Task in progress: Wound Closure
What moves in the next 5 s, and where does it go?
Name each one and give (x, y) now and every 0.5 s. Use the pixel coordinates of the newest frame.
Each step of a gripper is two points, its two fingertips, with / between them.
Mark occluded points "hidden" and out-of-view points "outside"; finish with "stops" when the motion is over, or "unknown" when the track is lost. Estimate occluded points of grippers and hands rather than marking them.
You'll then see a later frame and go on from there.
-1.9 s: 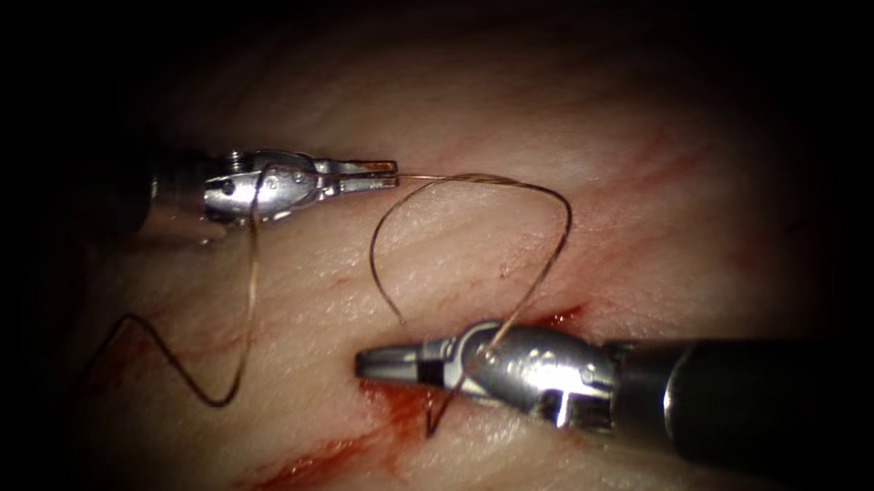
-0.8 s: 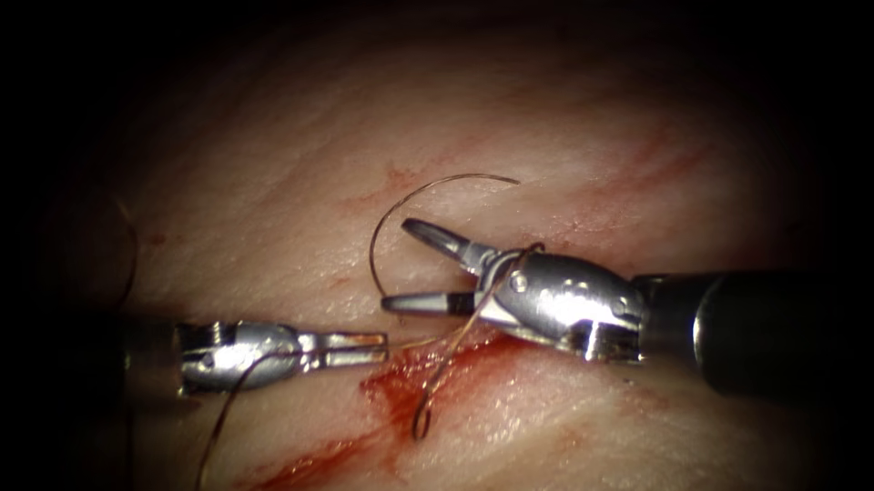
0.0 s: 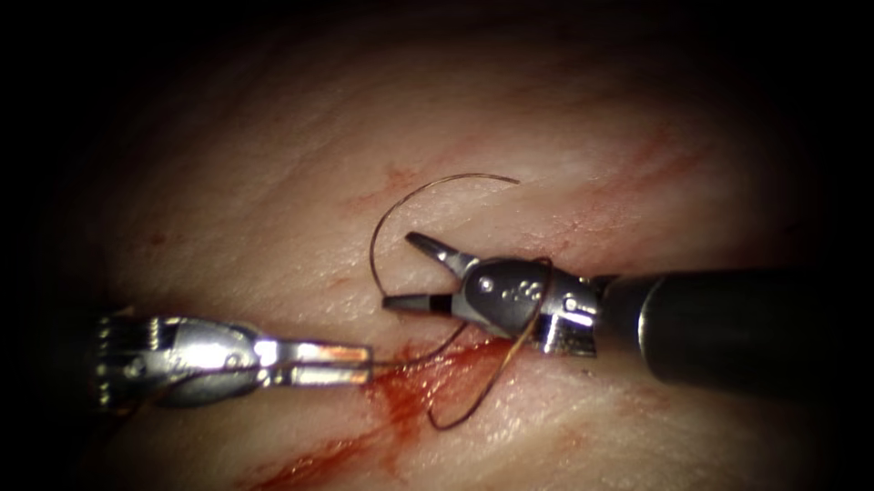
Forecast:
brown suture thread: (389, 325) (370, 297) (345, 282) (337, 309) (350, 314) (359, 319) (362, 326) (365, 334) (371, 339) (371, 340) (355, 336)
left gripper: (370, 355)/(370, 374) (374, 264)/(375, 285) (420, 195)/(421, 215) (414, 230)/(414, 247) (411, 273)/(411, 290) (413, 313)/(413, 330) (418, 337)/(419, 354) (415, 343)/(415, 360) (409, 349)/(409, 366) (401, 349)/(401, 366) (392, 351)/(392, 367)
right gripper: (407, 236)/(382, 303) (362, 278)/(339, 348) (348, 296)/(332, 371) (368, 287)/(347, 369) (404, 246)/(378, 326) (431, 198)/(394, 266) (443, 164)/(397, 212) (448, 185)/(405, 225) (440, 221)/(401, 268) (411, 233)/(374, 286) (376, 231)/(342, 288)

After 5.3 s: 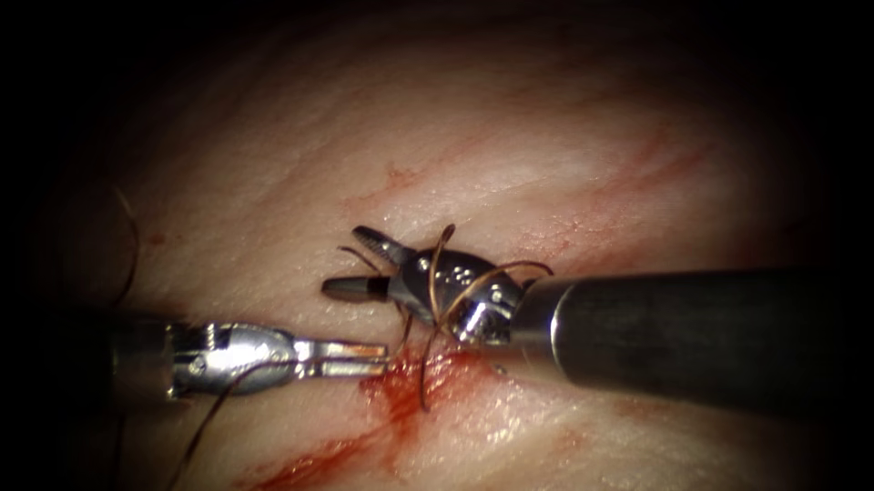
brown suture thread: (344, 333) (340, 316) (320, 271) (351, 259) (382, 247) (390, 268) (401, 278) (408, 289) (414, 301) (418, 309) (409, 301)
left gripper: (386, 352)/(386, 368) (332, 274)/(332, 291) (332, 154)/(335, 168) (338, 79)/(341, 91) (344, 4)/(347, 15) outside outside outside outside outside outside
right gripper: (355, 229)/(322, 286) (355, 285)/(352, 296) (381, 311)/(377, 323) (404, 351)/(397, 362) (427, 390)/(418, 401) (423, 445)/(411, 456) outside outside outside outside outside

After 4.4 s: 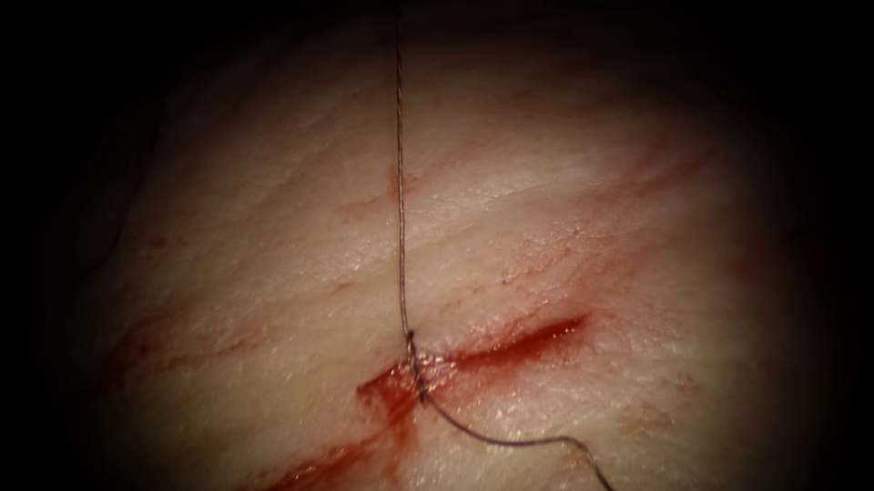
brown suture thread: (419, 311) (411, 303) (402, 295) (387, 276) (390, 274) (398, 294) (401, 314) (404, 332) (405, 340) (405, 349) (403, 355)
left gripper: outside outside (299, 10)/(303, 23) (273, 57)/(276, 72) (270, 110)/(274, 128) (302, 223)/(305, 245) (356, 313)/(357, 335) (410, 343)/(411, 362) (416, 332)/(417, 350) (422, 321)/(422, 338) (421, 311)/(421, 327)
right gripper: outside outside outside (448, 293)/(422, 391) (418, 252)/(402, 337) (385, 200)/(382, 271) (371, 182)/(380, 251) (373, 194)/(400, 262) (431, 269)/(475, 315) (489, 344)/(549, 368) (515, 381)/(582, 397)

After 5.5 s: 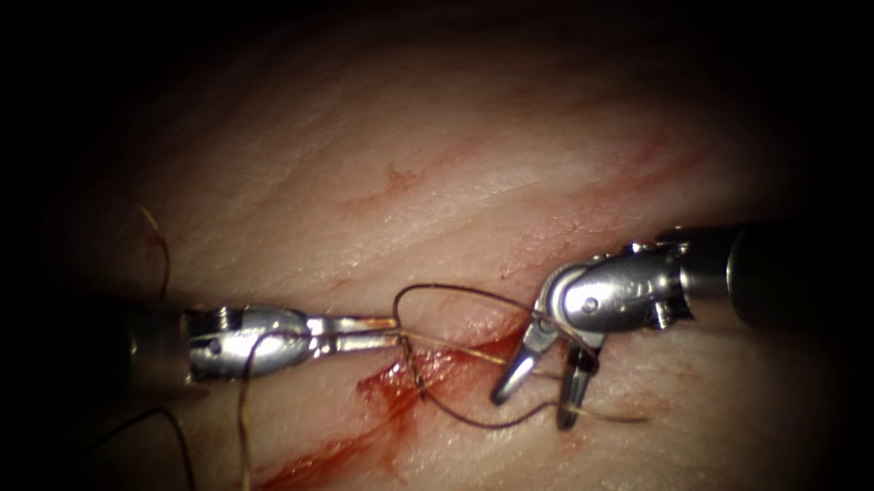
brown suture thread: (399, 360) (389, 361) (361, 323) (373, 333) (362, 333) (371, 343) (380, 348) (387, 339) stops
left gripper: (397, 323)/(399, 340) (385, 336)/(386, 352) outside outside outside outside (375, 420)/(408, 476) (355, 327)/(388, 420) (353, 364)/(373, 436) (358, 389)/(369, 439) (364, 408)/(370, 433)
right gripper: (497, 401)/(565, 428) (513, 424)/(527, 434) (426, 256)/(437, 269) (418, 203)/(425, 214) (371, 196)/(378, 209) (372, 199)/(379, 211) (373, 200)/(380, 213) (376, 201)/(383, 214) stops

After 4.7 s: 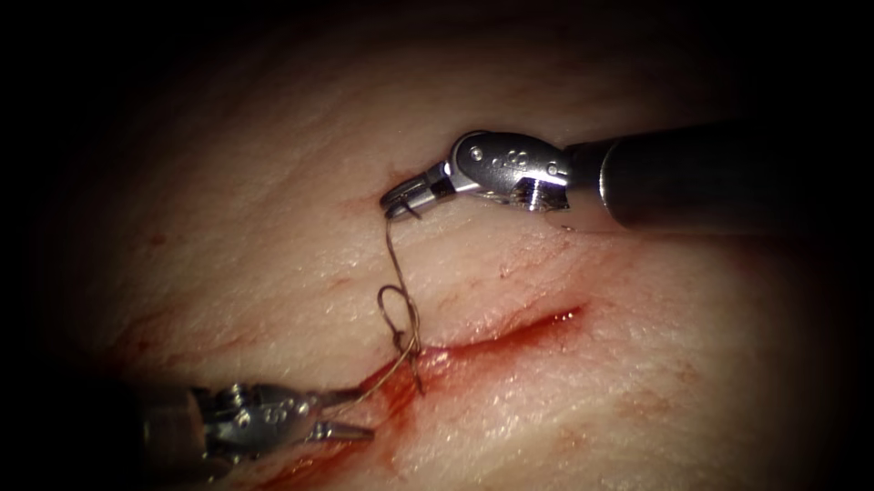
brown suture thread: (392, 337) (393, 337) (396, 353) (403, 347) (411, 341) (413, 338) (411, 338) (407, 339) (402, 339) (396, 341) (387, 345)
left gripper: (363, 393)/(373, 434) (365, 417)/(367, 432) outside outside outside outside outside outside outside (273, 424)/(277, 482) (261, 423)/(262, 480)
right gripper: (382, 202)/(389, 215) (382, 202)/(389, 215) (365, 209)/(371, 222) (364, 189)/(369, 201) (362, 169)/(367, 180) (382, 128)/(387, 157) (417, 72)/(423, 133) (417, 118)/(424, 186) (410, 188)/(417, 258) (404, 245)/(411, 317) (404, 247)/(412, 320)

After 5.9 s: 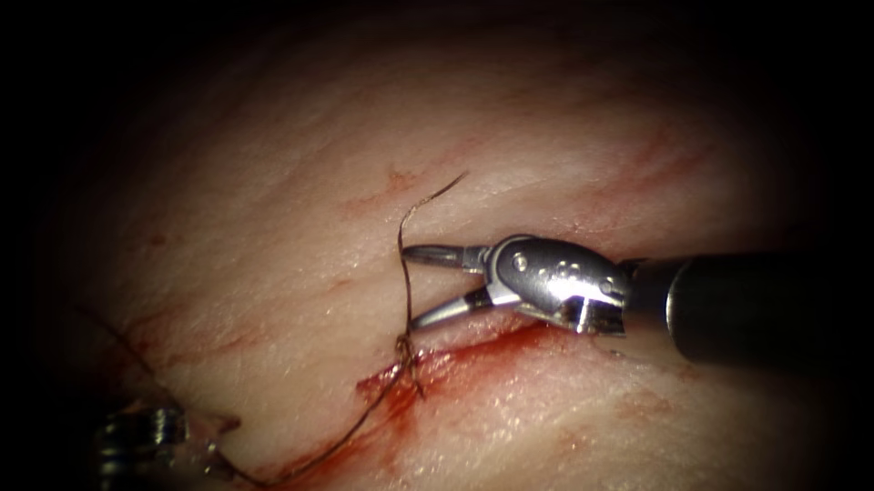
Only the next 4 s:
brown suture thread: (371, 353) (378, 347) (380, 347) (394, 332) (415, 302) (420, 287) stops
left gripper: (239, 421)/(235, 476) (224, 426)/(221, 447) (223, 437)/(220, 448) (286, 423)/(283, 436) (366, 309)/(362, 324) (397, 254)/(393, 267) (384, 258)/(380, 282) (361, 271)/(359, 311) (339, 285)/(337, 339)
right gripper: (403, 252)/(412, 325) (402, 267)/(411, 341) (401, 282)/(410, 356) (374, 281)/(381, 353) (377, 301)/(381, 371) (393, 304)/(400, 375) (397, 278)/(394, 348) (398, 247)/(381, 314) (400, 216)/(369, 280)

